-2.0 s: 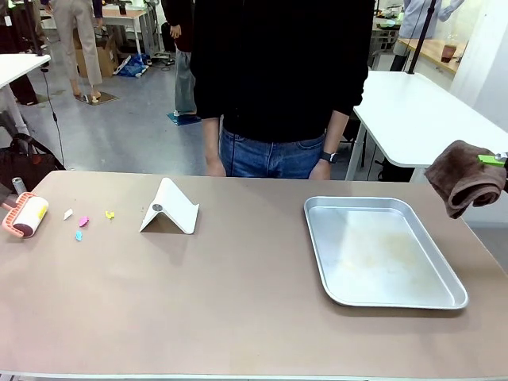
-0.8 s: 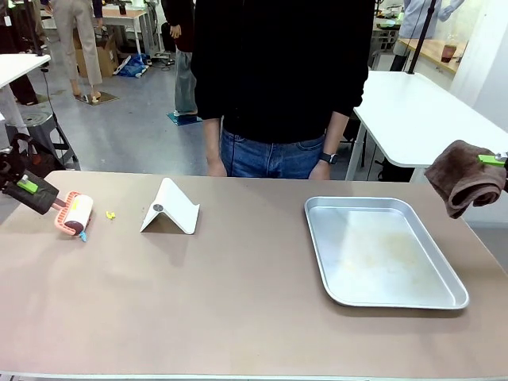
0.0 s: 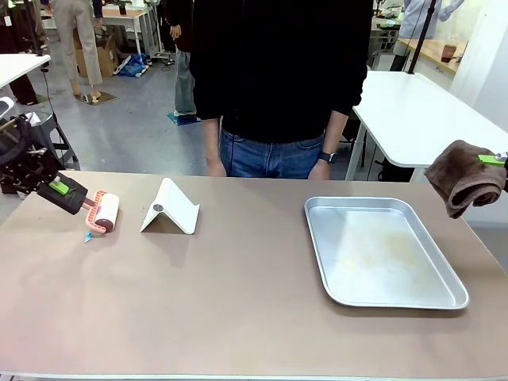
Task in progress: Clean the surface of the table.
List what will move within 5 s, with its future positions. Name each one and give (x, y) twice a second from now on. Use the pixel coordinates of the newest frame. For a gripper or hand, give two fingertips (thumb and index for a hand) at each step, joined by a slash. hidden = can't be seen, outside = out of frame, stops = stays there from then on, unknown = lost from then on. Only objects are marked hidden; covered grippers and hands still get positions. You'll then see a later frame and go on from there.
pink lint roller with black handle: (85, 203) (88, 202) (64, 188) (25, 168) hidden hidden hidden (6, 208) (28, 219) (44, 217) (60, 214)
pink paper scrap: hidden hidden (82, 193) (41, 171) hidden hidden hidden (12, 209) (57, 222) hidden hidden
yellow paper scrap: hidden hidden hidden hidden hidden hidden hidden hidden hidden (64, 213) (97, 213)
robot's left gripper: (65, 194)/(59, 198) (76, 193)/(70, 196) (44, 182)/(40, 186) outside outside outside outside outside outside (14, 211)/(8, 216) (35, 207)/(30, 212)

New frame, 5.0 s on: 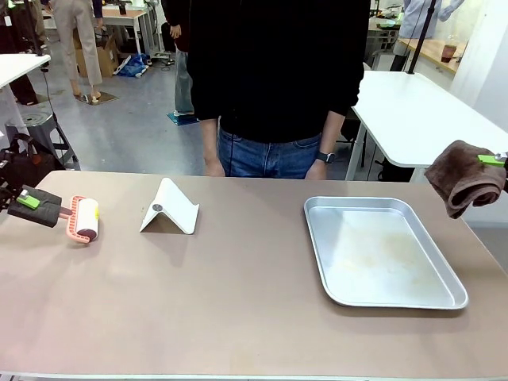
pink lint roller with black handle: (60, 214) (70, 210) (75, 180) hidden hidden hidden hidden hidden hidden hidden (35, 184)
brown towel: (465, 178) (465, 178) (465, 178) (465, 178) (465, 178) (465, 178) (465, 178) (465, 178) (463, 176) (444, 167) (379, 166)
yellow paper scrap: (97, 213) (106, 215) (117, 186) hidden hidden hidden hidden hidden hidden hidden (83, 187)
hand on the left: (223, 182)/(217, 190) (224, 182)/(218, 190) (225, 182)/(220, 190) (229, 180)/(223, 189) (232, 177)/(226, 187) (230, 176)/(224, 186) (206, 177)/(200, 187) (197, 180)/(192, 189) (208, 180)/(203, 190) stops
hand on the right: (304, 183)/(309, 192) (305, 183)/(310, 193) (307, 183)/(312, 193) (310, 183)/(315, 193) (313, 183)/(318, 193) (311, 183)/(315, 193) (287, 181)/(292, 191) (281, 180)/(286, 190) (290, 181)/(294, 191) (296, 183)/(301, 192) (297, 184)/(302, 194)
robot's left gripper: (35, 207)/(30, 212) (47, 199)/(42, 204) (50, 172)/(47, 178) outside outside outside outside outside outside outside outside
robot's right gripper: (475, 165)/(477, 161) (475, 165)/(477, 161) (475, 165)/(477, 161) (475, 165)/(477, 161) (475, 165)/(477, 161) (475, 165)/(477, 161) (475, 165)/(477, 161) (475, 165)/(477, 161) (475, 165)/(477, 161) (450, 154)/(451, 150) (378, 155)/(379, 151)

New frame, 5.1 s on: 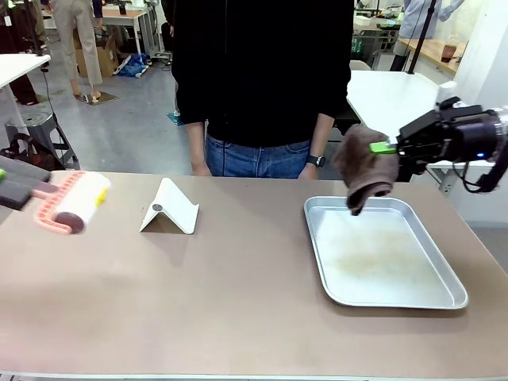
pink lint roller with black handle: (43, 193) (110, 196) (128, 191) (147, 185) (160, 192) (172, 193) stops
brown towel: (366, 166) (297, 201) (282, 208) (268, 215) (266, 223) (270, 230) (272, 231) (273, 231) (277, 231) (280, 232) (285, 233)
yellow paper scrap: (101, 197) (160, 200) hidden hidden hidden hidden hidden hidden hidden hidden hidden
robot's left gripper: (6, 179)/(6, 189) (84, 179)/(82, 188) (91, 177)/(89, 186) (123, 172)/(119, 180) (145, 183)/(140, 189) (160, 180)/(154, 185) (160, 182)/(154, 186) (160, 182)/(153, 186) (160, 184)/(154, 187) (161, 185)/(154, 189) (163, 183)/(148, 192)
robot's right gripper: (364, 156)/(364, 153) (297, 191)/(296, 188) (289, 189)/(288, 187) (270, 202)/(269, 199) (264, 214)/(263, 212) (269, 222)/(267, 220) (271, 221)/(269, 219) (272, 221)/(270, 219) (275, 219)/(273, 218) (284, 225)/(272, 213) (294, 229)/(274, 216)

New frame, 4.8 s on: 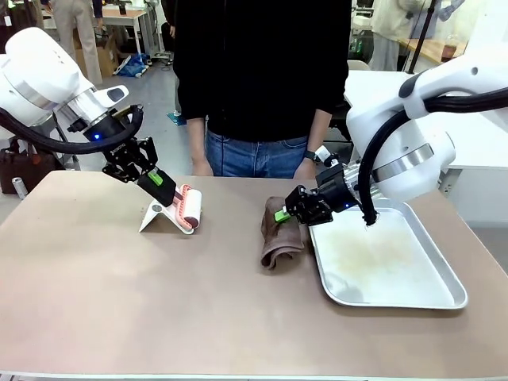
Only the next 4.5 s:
brown towel: (283, 232) (288, 235) (292, 237) (294, 237) stops
robot's left gripper: (167, 176)/(141, 192) (165, 178)/(142, 192) (163, 167)/(135, 185) (156, 161)/(129, 180) (127, 146)/(102, 171) (35, 141)/(23, 179) outside outside outside outside
robot's right gripper: (285, 226)/(276, 219) (294, 227)/(274, 215) (302, 224)/(276, 222) (317, 212)/(288, 219) (336, 192)/(305, 192) (365, 205)/(349, 178) (440, 197)/(459, 149) (445, 206)/(470, 161) (451, 205)/(477, 159) (450, 205)/(477, 159)

